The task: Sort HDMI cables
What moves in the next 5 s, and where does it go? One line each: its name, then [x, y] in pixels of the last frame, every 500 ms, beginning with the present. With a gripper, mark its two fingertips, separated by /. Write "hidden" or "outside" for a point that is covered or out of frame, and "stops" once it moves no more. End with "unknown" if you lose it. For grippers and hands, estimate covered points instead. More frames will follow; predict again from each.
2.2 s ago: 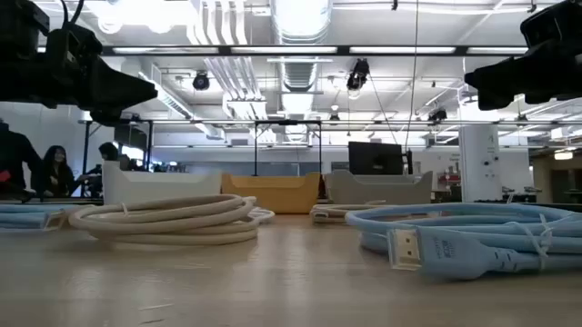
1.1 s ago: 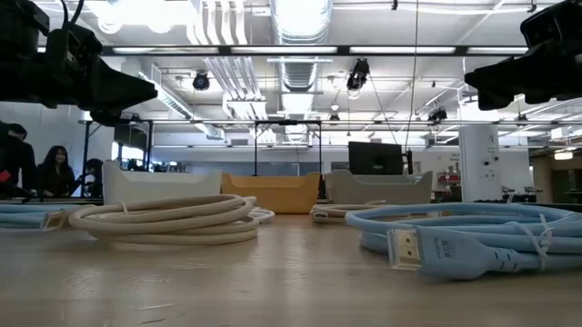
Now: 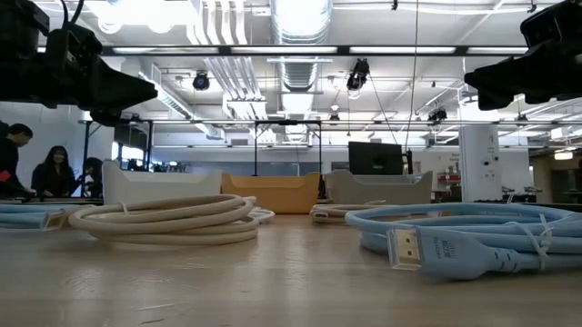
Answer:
robot's right gripper: [475, 75]/[467, 78] [474, 75]/[468, 78] [475, 75]/[467, 78] [474, 75]/[468, 78] [475, 75]/[467, 79] [475, 75]/[468, 78] [475, 75]/[468, 78] [475, 75]/[468, 78] [475, 76]/[468, 79] [481, 8]/[472, 17] [453, 32]/[448, 40]

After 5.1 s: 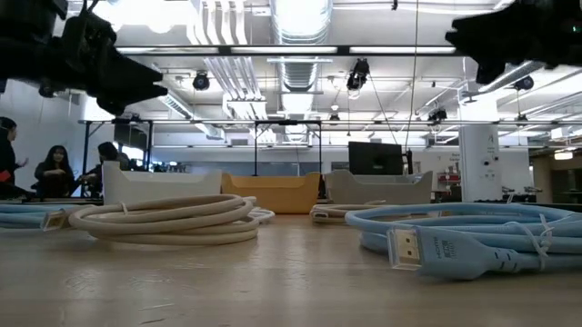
light blue coiled HDMI cable: [32, 218] [32, 218] [32, 218] [32, 218] [31, 217] [48, 205] [116, 147] [166, 124] [166, 157] [166, 167] hidden
robot's left gripper: [167, 99]/[164, 88] [186, 119]/[179, 112] [153, 168]/[137, 163] [90, 153]/[82, 138] [35, 208]/[29, 197] [33, 225]/[26, 224] [134, 123]/[133, 122] [171, 130]/[171, 131] [165, 175]/[165, 177] [167, 185]/[168, 190] [183, 168]/[186, 177]
robot's right gripper: [448, 22]/[443, 33] [383, 67]/[381, 76] [343, 128]/[344, 130] [331, 136]/[333, 138] [335, 109]/[335, 110] [337, 105]/[338, 104] [336, 110]/[337, 110] [336, 110]/[337, 110] [336, 109]/[337, 109] [334, 107]/[335, 107] [333, 112]/[335, 113]

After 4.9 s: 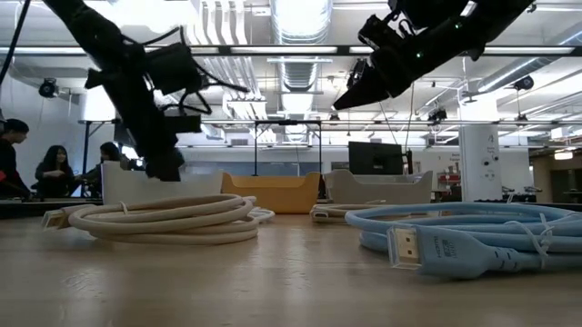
white coiled HDMI cable: [231, 213] [231, 213] [231, 213] [231, 213] [233, 212] [239, 211] [245, 210] [250, 201] [284, 157] [271, 148] [272, 166]
robot's left gripper: [176, 175]/[179, 184] [210, 145]/[214, 150] [211, 157]/[205, 155] [189, 185]/[175, 185] [175, 205]/[160, 207] [186, 207]/[170, 211] [190, 230]/[179, 235] [228, 197]/[227, 197] [270, 146]/[269, 146] [261, 137]/[261, 138] [270, 177]/[270, 178]

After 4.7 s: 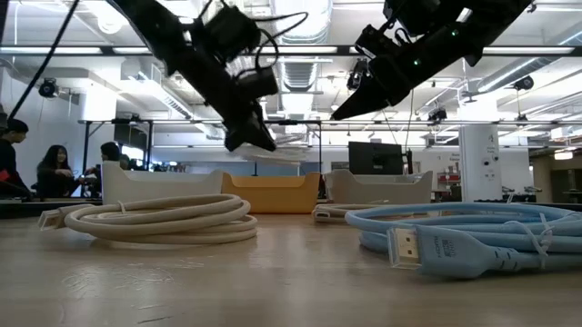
white coiled HDMI cable: [271, 150] [272, 176] [267, 181] [266, 181] [264, 181] [260, 178] [262, 173] [260, 177] stops
robot's left gripper: [271, 148]/[271, 148] [271, 184]/[271, 185] [269, 174]/[270, 183] [268, 170]/[270, 180] [269, 175]/[269, 176] [264, 172]/[264, 172] [266, 160]/[266, 160] [265, 167]/[265, 168] [258, 168]/[263, 178] [270, 150]/[276, 163] [251, 125]/[249, 129]

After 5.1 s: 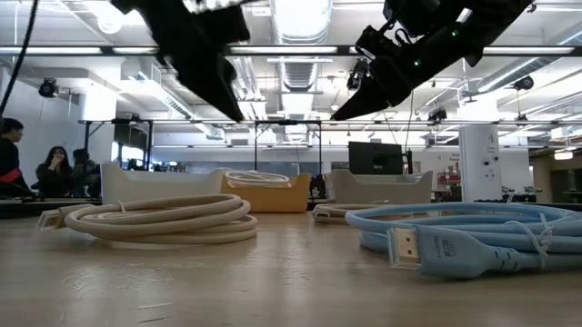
white coiled HDMI cable: hidden hidden hidden hidden [56, 176] [112, 169] [205, 158] [260, 155] [261, 165] stops
beige coiled HDMI cable: [156, 219] [156, 219] [156, 219] [156, 219] [187, 217] [206, 216] stops
robot's left gripper: [238, 116]/[232, 112] [130, 95]/[103, 64] outside outside [30, 199]/[19, 199] [206, 85]/[203, 88] [256, 95]/[258, 97] [242, 152]/[245, 155] [245, 155]/[247, 158] [247, 163]/[251, 168] [249, 143]/[256, 155]

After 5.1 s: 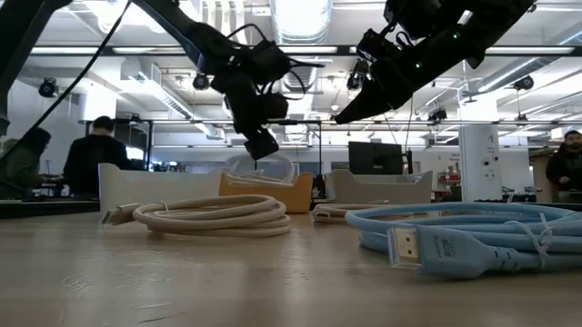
beige coiled HDMI cable: [353, 213] [353, 213] [353, 213] [353, 213] [353, 213] [349, 213] [348, 178] [349, 120] [355, 114] [364, 142] [373, 170]
robot's left gripper: [252, 142]/[258, 154] [256, 134]/[261, 146] [252, 107]/[258, 108] [235, 144]/[238, 141] stops
robot's right gripper: [336, 122]/[337, 123] [336, 123]/[337, 123] [335, 117]/[335, 122] [338, 158]/[339, 162] [352, 204]/[351, 207] [350, 227]/[349, 229] [367, 199]/[366, 200] [353, 117]/[352, 118] [346, 121]/[347, 121] [357, 166]/[358, 166] [345, 185]/[348, 185]

